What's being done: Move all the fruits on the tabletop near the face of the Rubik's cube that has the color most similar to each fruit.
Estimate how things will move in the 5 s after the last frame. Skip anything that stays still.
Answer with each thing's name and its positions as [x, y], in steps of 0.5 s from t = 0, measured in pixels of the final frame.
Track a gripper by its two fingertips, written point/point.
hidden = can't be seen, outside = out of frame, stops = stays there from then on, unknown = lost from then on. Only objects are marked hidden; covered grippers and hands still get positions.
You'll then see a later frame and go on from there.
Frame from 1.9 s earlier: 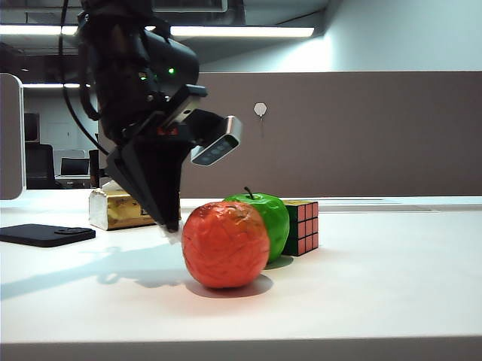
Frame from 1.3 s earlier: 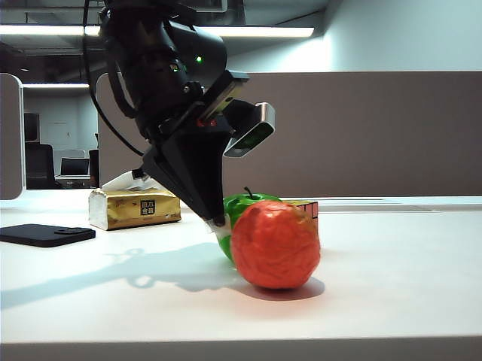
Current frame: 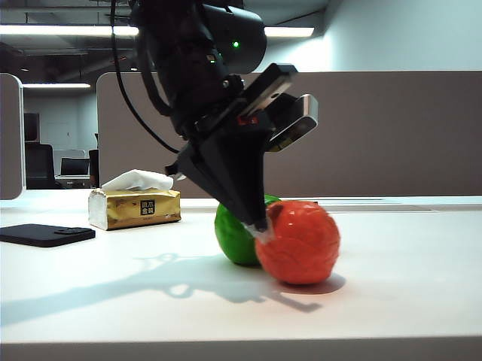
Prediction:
wrinkled red-orange fruit: [297, 242] [312, 239] [317, 238] [321, 234] [329, 228] [335, 227] [339, 226] stops
robot's left gripper: [260, 233]/[260, 233] [279, 223]/[279, 223] [286, 224]/[286, 224] [324, 218]/[324, 218] [322, 230]/[322, 230] [324, 236]/[324, 236] [317, 230]/[317, 230] [317, 230]/[317, 230] [302, 243]/[302, 243] [310, 175]/[310, 175] [293, 68]/[293, 68]

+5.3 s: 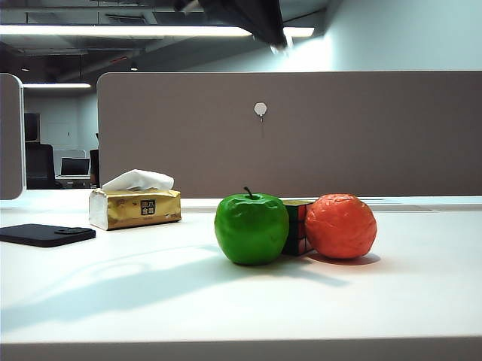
robot's left gripper: [279, 40]/[279, 40] outside outside outside outside [2, 20]/[2, 20] [34, 63]/[34, 63] [37, 60]/[37, 60] [21, 123]/[21, 123] outside outside
robot's right gripper: outside outside outside outside outside outside outside [453, 42]/[453, 42] outside outside outside

